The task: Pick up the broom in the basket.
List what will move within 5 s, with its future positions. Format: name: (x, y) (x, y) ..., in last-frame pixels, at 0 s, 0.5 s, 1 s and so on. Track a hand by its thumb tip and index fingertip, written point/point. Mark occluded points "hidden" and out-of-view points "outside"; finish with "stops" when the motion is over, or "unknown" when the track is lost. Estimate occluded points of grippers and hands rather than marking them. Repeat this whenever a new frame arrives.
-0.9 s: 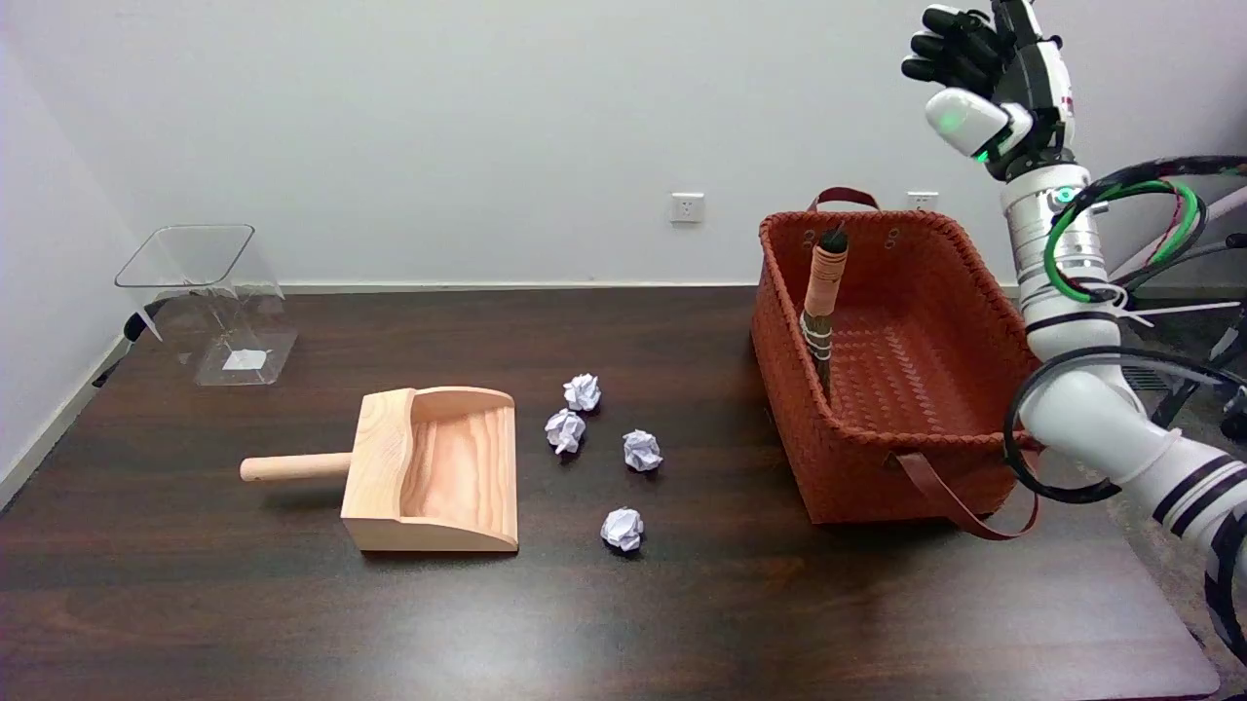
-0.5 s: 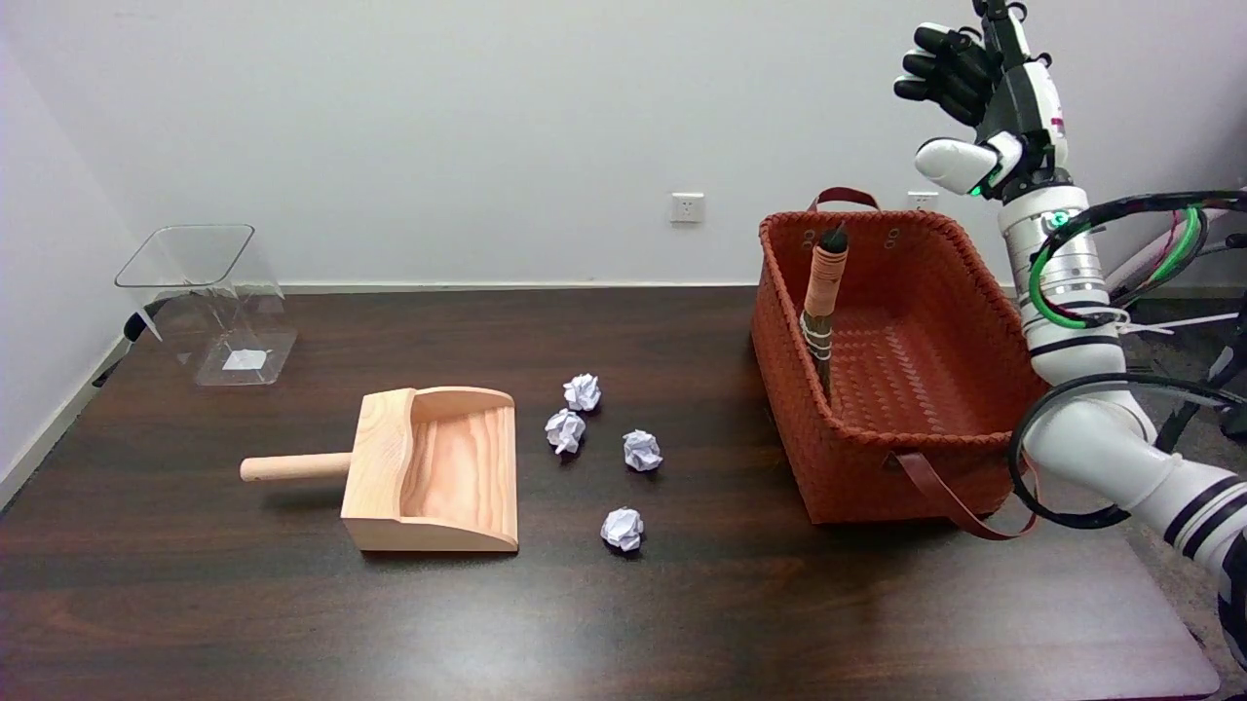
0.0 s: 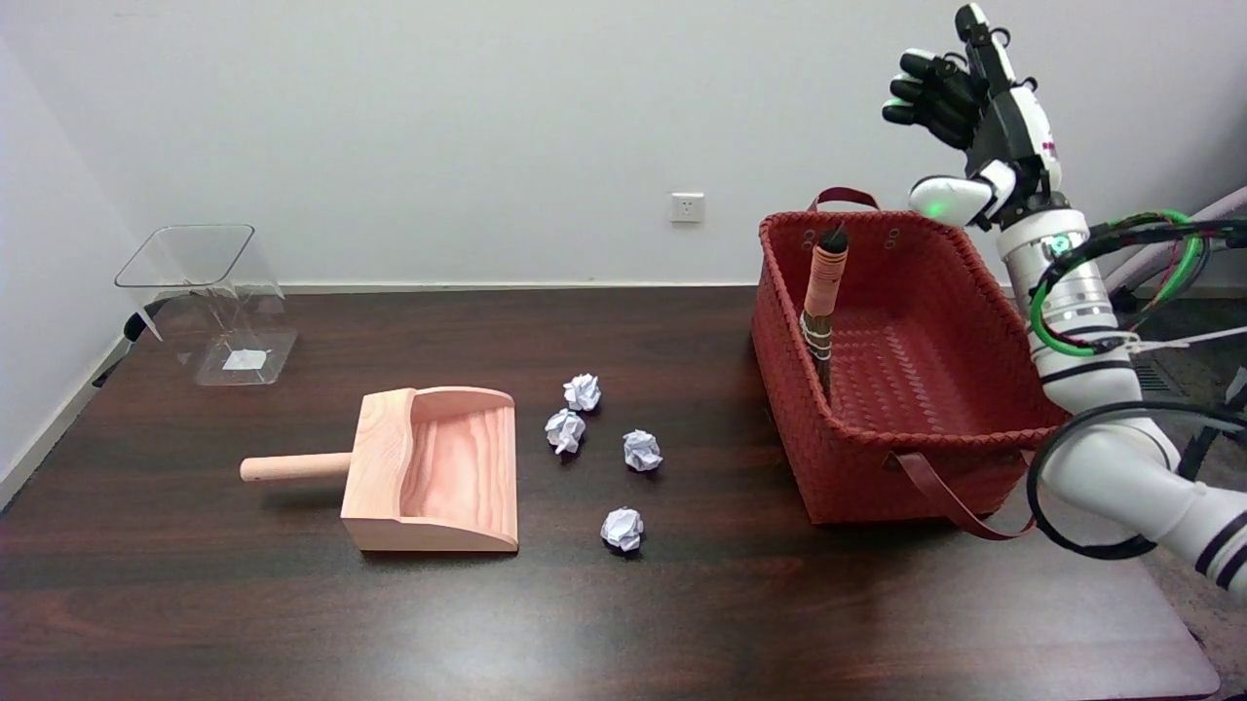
straw hand broom: (820, 331) (820, 331) (820, 331) (820, 331) (820, 331) (809, 322) (801, 313) (814, 317) (818, 312) (824, 296) (829, 261)
red woven basket: (906, 362) (906, 362) (906, 362) (906, 362) (906, 362) (897, 353) (890, 344) stops
black and white robot hand: (916, 195)/(966, 12) (944, 261)/(976, 69) (919, 311)/(949, 130) (864, 345)/(876, 173) (823, 358)/(828, 194) (786, 347)/(791, 192) (755, 324)/(761, 210) (740, 271)/(785, 259) (754, 247)/(793, 255) (776, 222)/(799, 240) (788, 170)/(810, 186)

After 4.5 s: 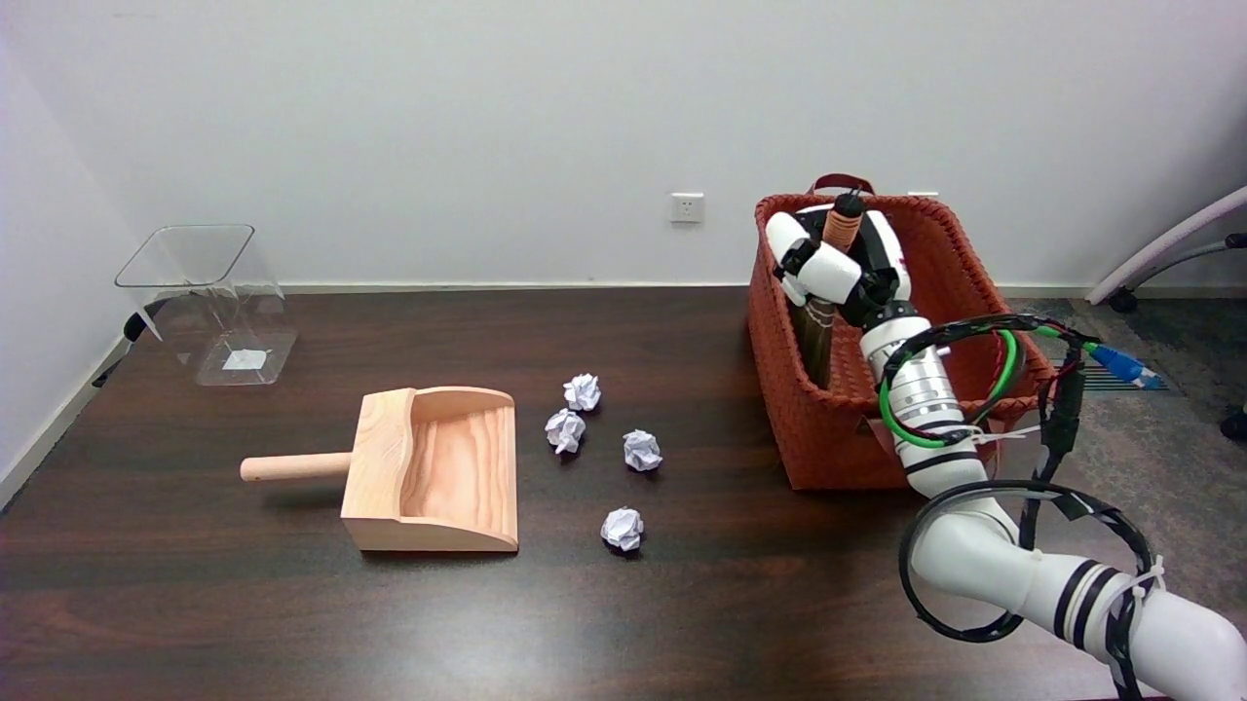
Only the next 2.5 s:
straw hand broom: (824, 296) (829, 261) (833, 226) (842, 171) (811, 160) (793, 154)
black and white robot hand: (776, 222)/(799, 240) (788, 170)/(810, 186) (799, 119)/(821, 133) (816, 43)/(838, 58) (785, 27)/(807, 40) (766, 18)/(789, 29)

